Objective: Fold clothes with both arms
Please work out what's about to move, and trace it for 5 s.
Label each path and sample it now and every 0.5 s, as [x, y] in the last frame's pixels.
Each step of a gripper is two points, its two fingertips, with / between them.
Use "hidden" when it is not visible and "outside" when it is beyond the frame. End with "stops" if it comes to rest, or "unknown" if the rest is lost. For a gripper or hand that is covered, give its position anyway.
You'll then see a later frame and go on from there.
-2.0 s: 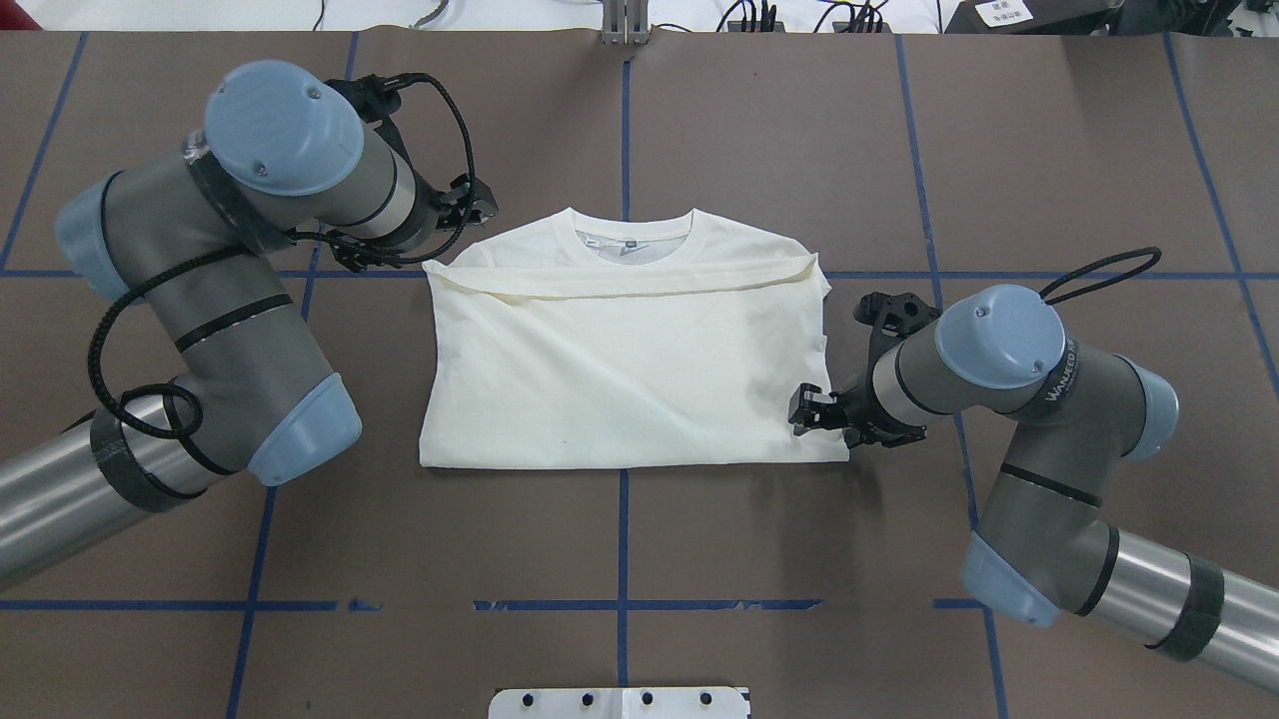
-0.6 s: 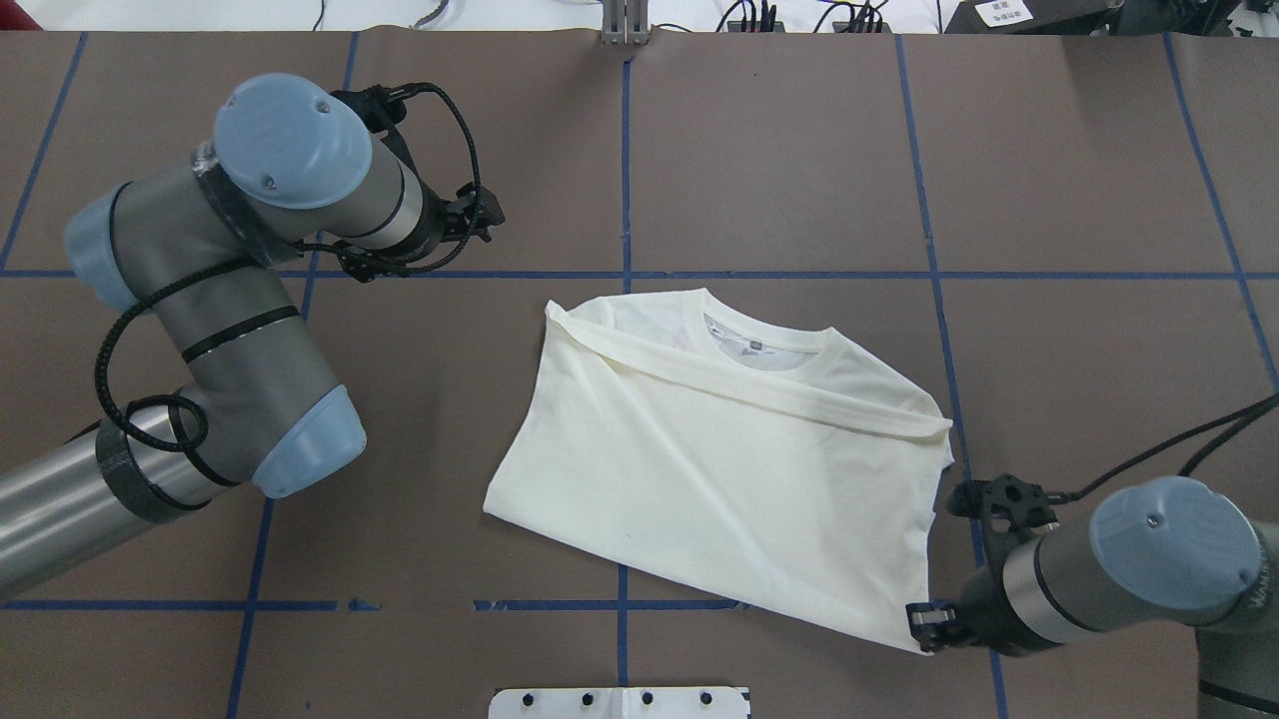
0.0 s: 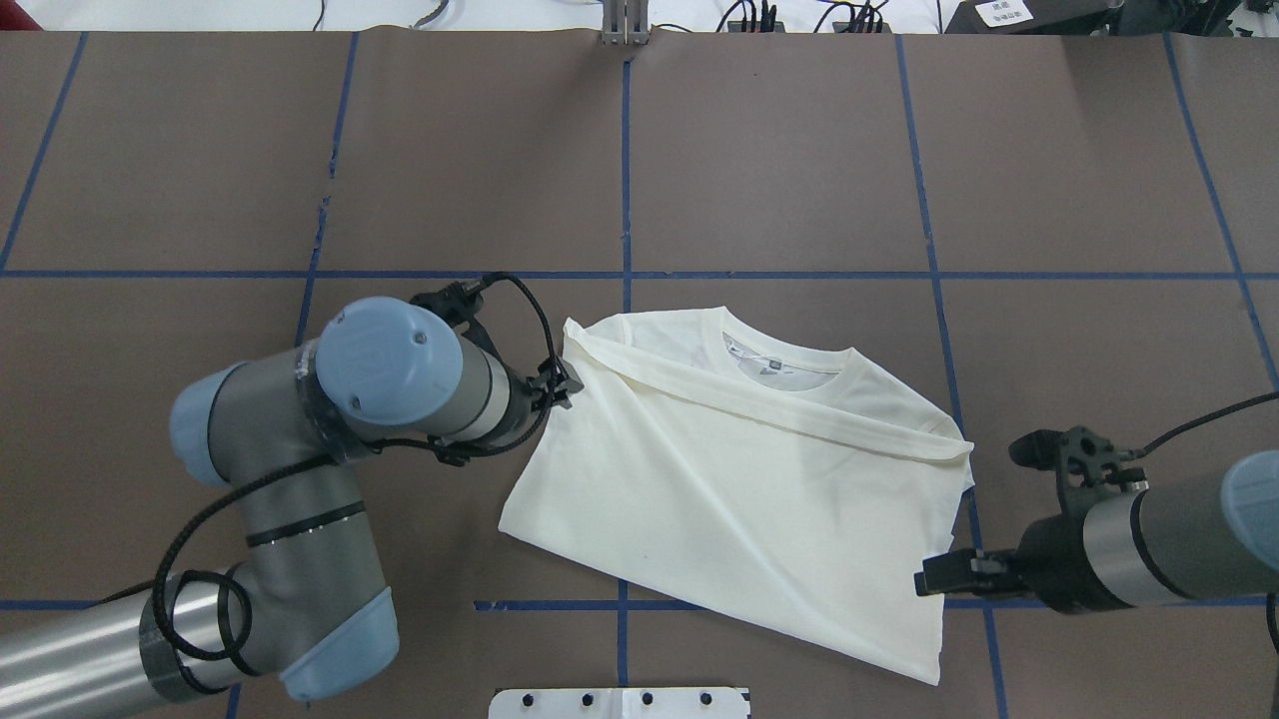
cream T-shirt: [743, 483] [743, 483] [743, 483] [727, 471] [704, 455] [637, 401] [625, 374] stops
robot's left gripper: [501, 451]/[566, 410] [496, 521]/[552, 482] [495, 527]/[538, 498] [515, 517]/[516, 517] [481, 415]/[482, 415] [466, 247]/[468, 246] [510, 185]/[511, 184] [514, 183]/[515, 182] [507, 177]/[540, 160] [426, 215]/[495, 187] [347, 256]/[428, 229]
robot's right gripper: [918, 573]/[982, 579] [921, 492]/[993, 505] [921, 487]/[993, 501] [922, 486]/[994, 500] [922, 482]/[994, 497] [920, 475]/[992, 490] [915, 467]/[986, 483] [910, 467]/[981, 482] [875, 453]/[945, 467] [833, 443]/[904, 455] [716, 470]/[797, 465]

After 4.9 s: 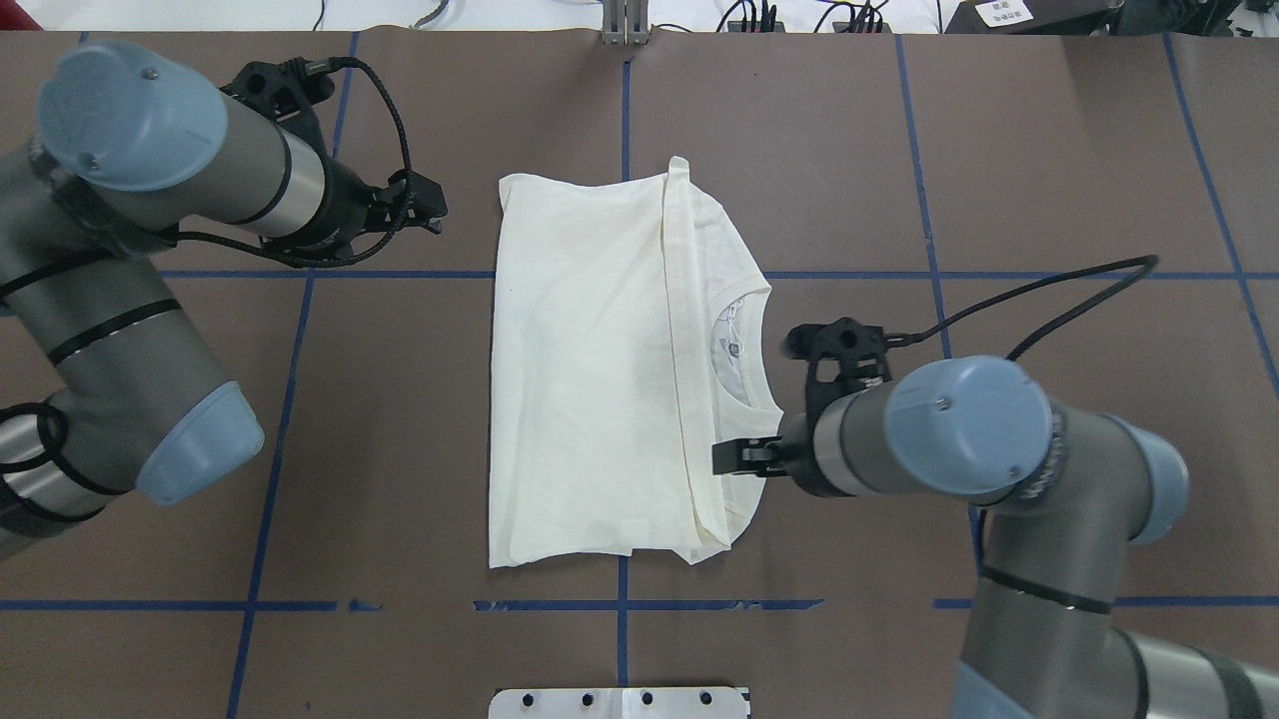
robot's left gripper: [356, 251]/[436, 224] [324, 267]/[409, 242] [325, 269]/[411, 244] [327, 271]/[412, 246] [333, 279]/[418, 254] [339, 288]/[424, 264] [348, 297]/[433, 273] [357, 313]/[442, 289] [446, 478]/[521, 439] [470, 575]/[535, 539] [469, 556]/[517, 529]
robot's right gripper: [735, 461]/[815, 460] [671, 506]/[749, 487] [674, 521]/[749, 499] [690, 533]/[763, 508] [701, 518]/[774, 494] [728, 488]/[800, 466] [745, 457]/[818, 435] [725, 434]/[799, 411] [702, 437]/[781, 415] [704, 432]/[785, 413] [709, 421]/[791, 404]

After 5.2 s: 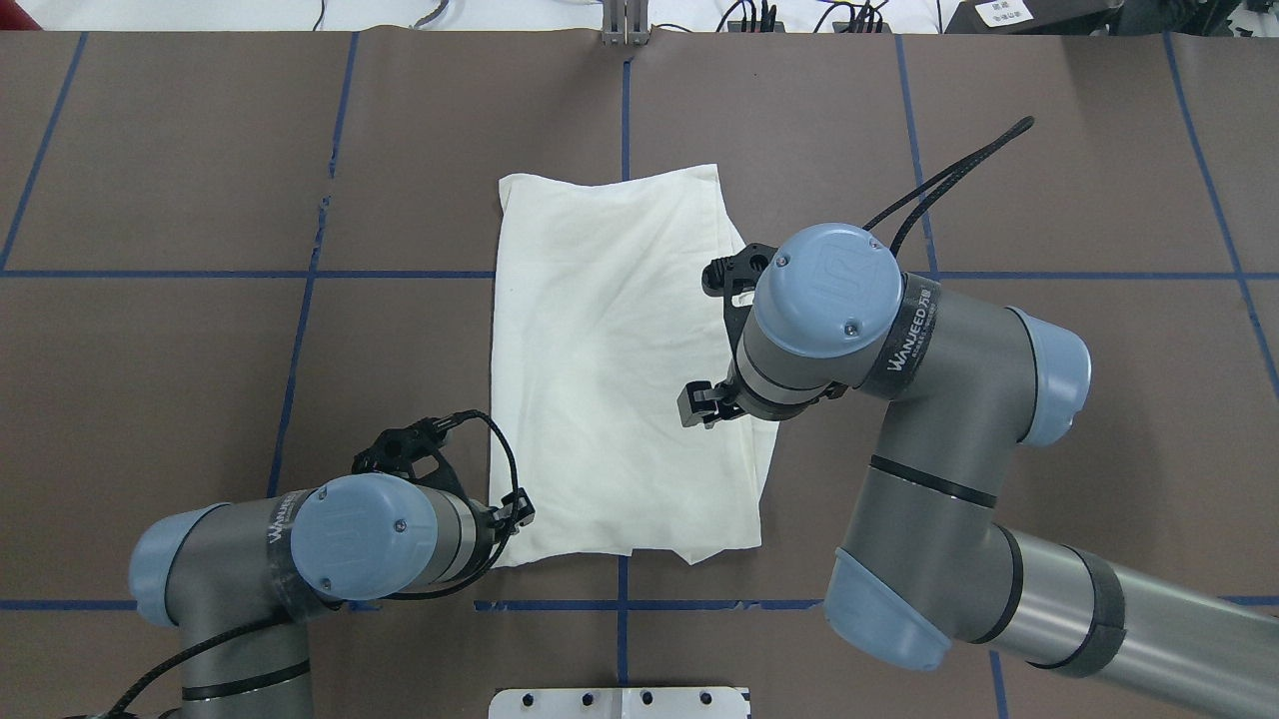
robot's left gripper: [469, 546]/[511, 523] [467, 548]/[508, 526] [477, 556]/[515, 535] [481, 562]/[511, 546] [487, 560]/[505, 550] [497, 557]/[498, 556] stops
robot's right gripper: [710, 419]/[792, 403] [715, 419]/[796, 403] [715, 419]/[797, 403] [714, 419]/[796, 403] [714, 418]/[796, 402] [716, 418]/[798, 403] [695, 454]/[776, 457] [698, 474]/[772, 500] [707, 494]/[779, 520] stops

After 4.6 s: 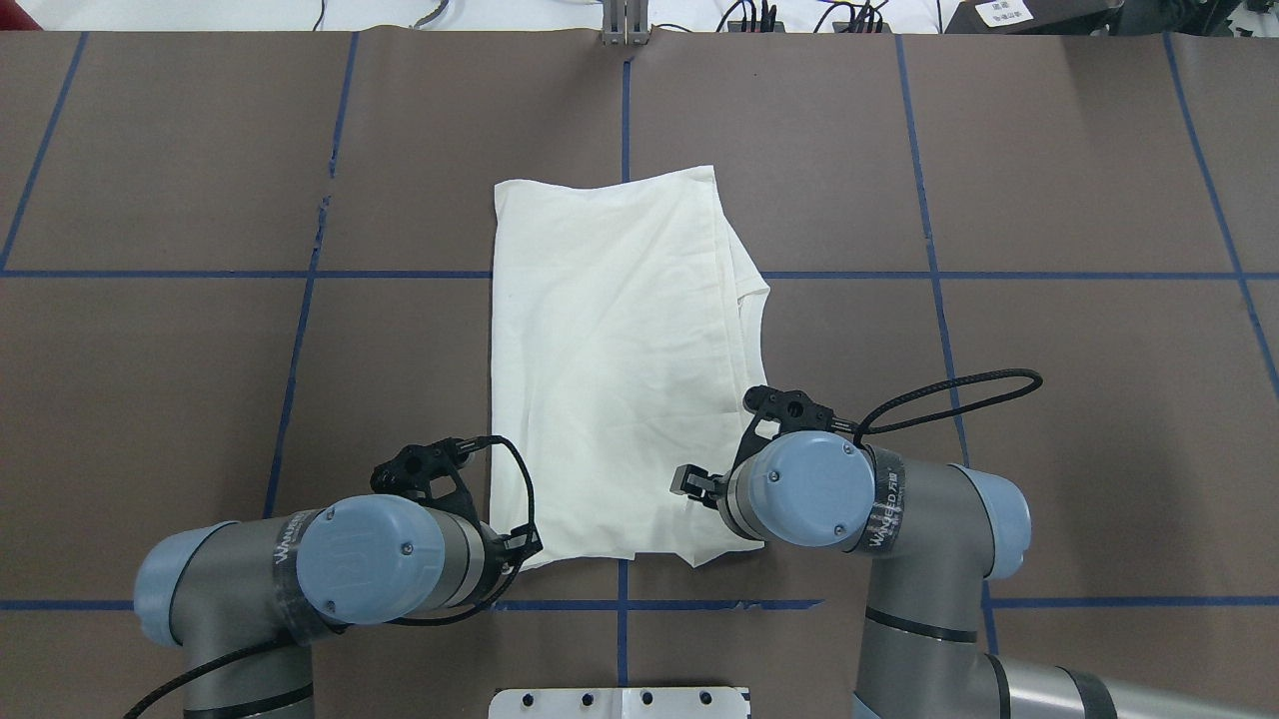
cream T-shirt: [624, 372] [624, 372] [624, 372] [624, 372] [622, 374] [621, 408] [620, 471] [611, 438] [616, 396] [624, 367] [618, 359]
robot's left gripper: [500, 560]/[502, 560] [500, 560]/[502, 560] [502, 560]/[503, 559] [502, 560]/[504, 559] [504, 560]/[506, 560] [506, 610]/[507, 609] [505, 681]/[507, 680] [499, 607]/[501, 606] [473, 428]/[475, 428] [486, 310]/[488, 310] [469, 238]/[492, 229]
robot's right gripper: [698, 492]/[770, 518] [700, 497]/[768, 521] [707, 502]/[758, 520] [727, 508]/[730, 509] [722, 506]/[726, 507] [750, 538]/[754, 540] [768, 593]/[773, 594] [740, 507]/[744, 508] [705, 379]/[709, 381] [687, 301]/[690, 303] [691, 248]/[721, 267]

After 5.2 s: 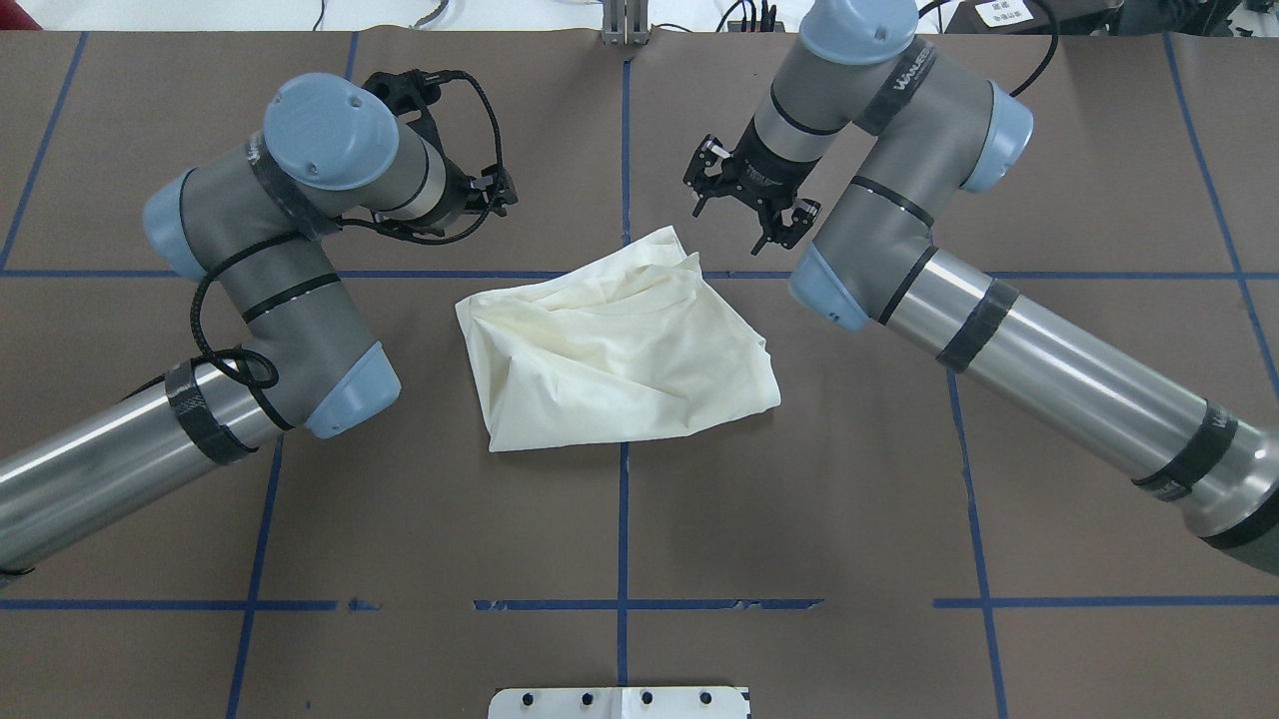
cream T-shirt: [616, 355] [616, 355] [616, 355] [616, 355] [616, 356] [616, 359] [613, 377] stops
robot's left gripper: [446, 228]/[494, 213] [407, 279]/[475, 245] [462, 323]/[511, 279] [489, 343]/[536, 300] [518, 387]/[567, 348] [540, 424]/[592, 390] [556, 487]/[611, 458] [531, 524]/[590, 500] [410, 415]/[481, 403] [115, 189]/[199, 207] outside
robot's right gripper: [701, 216]/[751, 248] [719, 173]/[785, 211] [781, 135]/[852, 164] [810, 126]/[884, 152] [818, 128]/[891, 154] [823, 132]/[896, 158] [823, 134]/[896, 159] [821, 132]/[894, 158] [832, 129]/[907, 151] [986, 121]/[1061, 122] [1246, 188]/outside

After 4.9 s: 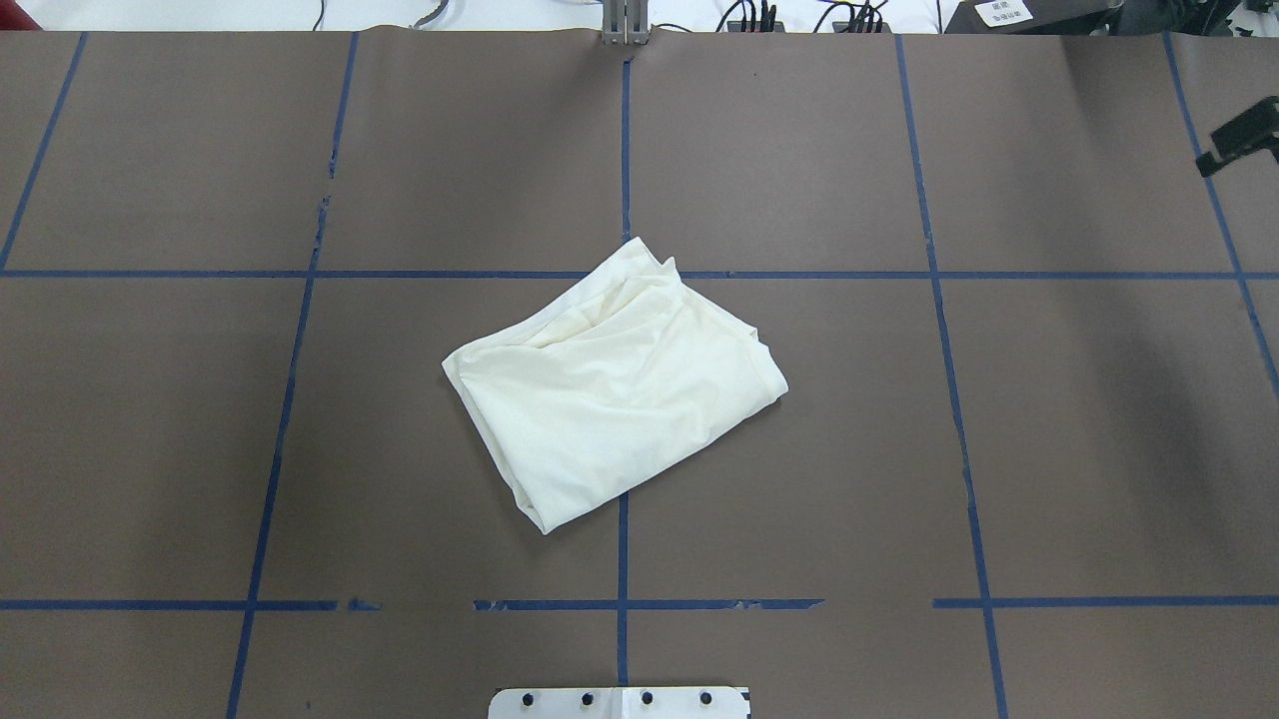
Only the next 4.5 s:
robot's right gripper: [1210, 173]/outside outside outside outside outside outside stops

